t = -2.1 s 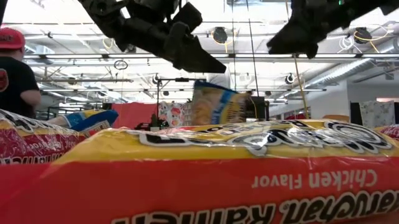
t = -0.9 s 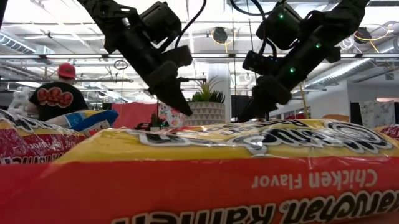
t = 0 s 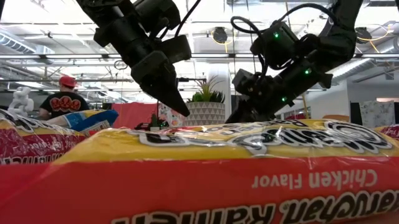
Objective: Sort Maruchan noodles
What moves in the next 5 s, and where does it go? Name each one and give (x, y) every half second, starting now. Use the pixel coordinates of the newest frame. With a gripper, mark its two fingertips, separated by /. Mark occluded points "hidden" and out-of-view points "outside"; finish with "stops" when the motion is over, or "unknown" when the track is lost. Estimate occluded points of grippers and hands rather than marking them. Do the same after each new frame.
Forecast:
blue and yellow soy sauce ramen packet: hidden hidden hidden hidden hidden hidden (228, 113) (239, 81) (246, 55) (245, 49) (246, 50)
robot's left gripper: (188, 114)/(188, 114) (189, 113)/(188, 113) (193, 109)/(193, 109) (194, 109)/(193, 109) (197, 106)/(196, 106) (199, 104)/(199, 104) (201, 102)/(202, 101) (197, 25)/(198, 20) (203, 19)/(207, 5) (221, 31)/(230, 13) (230, 53)/(238, 36)
robot's right gripper: (229, 133)/(228, 126) (230, 128)/(229, 127) (238, 135)/(236, 125) (242, 132)/(242, 123) (242, 141)/(242, 131) (241, 136)/(241, 136) (239, 98)/(239, 97) (246, 44)/(246, 44) (248, 17)/(248, 17) stops

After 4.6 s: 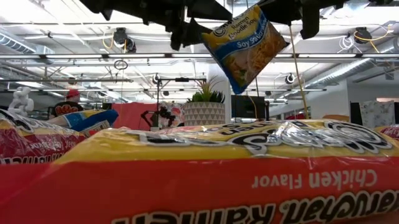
blue and yellow soy sauce ramen packet: (245, 47) (246, 50) (248, 52) (249, 48) (250, 41) (252, 34) (256, 16) (257, 6) (252, 6) (252, 7) (254, 9)
robot's left gripper: (222, 37)/(231, 18) (230, 54)/(238, 38) (232, 51)/(236, 46) (237, 37)/(239, 32) (240, 24)/(242, 19) (240, 22)/(242, 17) (241, 5)/outside outside outside outside (240, 1)/outside
robot's right gripper: (248, 14)/(248, 14) (248, 16)/(248, 16) (248, 18)/(248, 18) outside outside outside (302, 2)/(296, 15) outside/(282, 4) outside/(263, 12) outside/(262, 6) outside/(265, 5)

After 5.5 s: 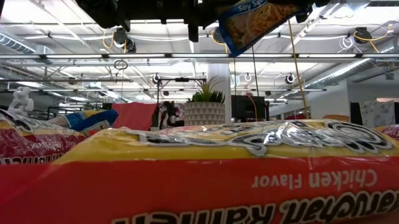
blue and yellow soy sauce ramen packet: (255, 11) (256, 11) (281, 2) hidden hidden hidden hidden hidden hidden hidden hidden
robot's left gripper: (240, 4)/outside outside (190, 16)/outside (189, 20)/(193, 3) (189, 19)/(193, 2) (189, 19)/(193, 2) (189, 19)/(193, 2) (189, 19)/(193, 2) (189, 20)/(192, 4) (185, 28)/(188, 14) (179, 39)/(182, 26)
robot's right gripper: outside/(265, 5) outside/(268, 5) outside outside outside outside outside outside outside (309, 6)/(306, 22) (246, 38)/(244, 46)

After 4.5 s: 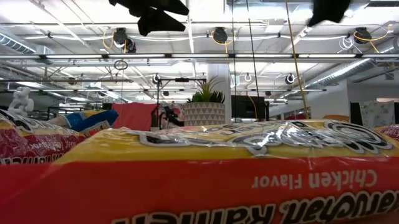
robot's left gripper: (185, 28)/(188, 14) (179, 39)/(182, 26) (175, 45)/(178, 33) (166, 55)/(166, 47) (155, 64)/(154, 56) (157, 61)/(154, 53) (159, 59)/(157, 51) (159, 59)/(157, 51) (159, 59)/(157, 51) (159, 59)/(157, 51) (162, 56)/(160, 48)
robot's right gripper: (309, 6)/(306, 22) (246, 38)/(244, 46) (224, 95)/(223, 101) (200, 74)/(203, 85) (203, 79)/(204, 89) (210, 85)/(209, 94) (284, 124)/(275, 133) (311, 136)/(305, 143) (314, 143)/(303, 143) (318, 126)/(308, 131) (310, 115)/(301, 119)

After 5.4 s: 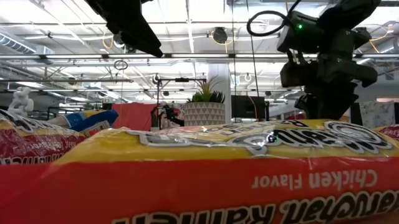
red-orange ramen packet with white label: hidden hidden hidden hidden (277, 108) (262, 93) (258, 88) stops
robot's left gripper: (162, 56)/(160, 48) (163, 54)/(161, 46) (164, 54)/(161, 46) (169, 47)/(168, 38) (179, 34)/(179, 22) (196, 31)/(200, 19) (222, 52)/(231, 42) (225, 73)/(237, 64) (226, 72)/(245, 61) (229, 83)/(246, 73) (238, 88)/(255, 80)
robot's right gripper: (319, 130)/(312, 133) (323, 135)/(316, 138) (331, 142)/(330, 142) (287, 126)/(287, 126) (265, 83)/(265, 83) (258, 58)/(258, 58) (256, 50)/(256, 50) stops

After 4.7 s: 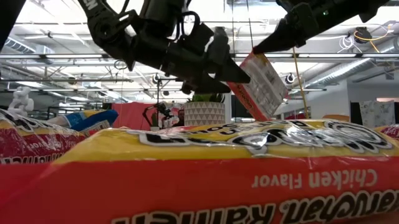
red-orange ramen packet with white label: (257, 87) (257, 87) (257, 88) (262, 87) (268, 87) (273, 86) (277, 83) (276, 82) (281, 83) (293, 84) (305, 91)
robot's left gripper: (231, 88)/(248, 79) (238, 92)/(253, 86) (240, 90)/(246, 88) (240, 91)/(246, 90) (248, 94)/(253, 93) (250, 92)/(254, 91) (254, 90)/(257, 89) (253, 91)/(256, 89) (238, 89)/(252, 85) stops
robot's right gripper: (255, 49)/(255, 49) (255, 48)/(255, 48) (255, 48)/(255, 48) (256, 49)/(256, 51) (275, 43)/(271, 50) (272, 57)/(266, 63) (274, 66)/(266, 71) (272, 68)/(268, 70) (267, 61)/(267, 61) (285, 71)/(288, 68) (299, 77)/(305, 74)

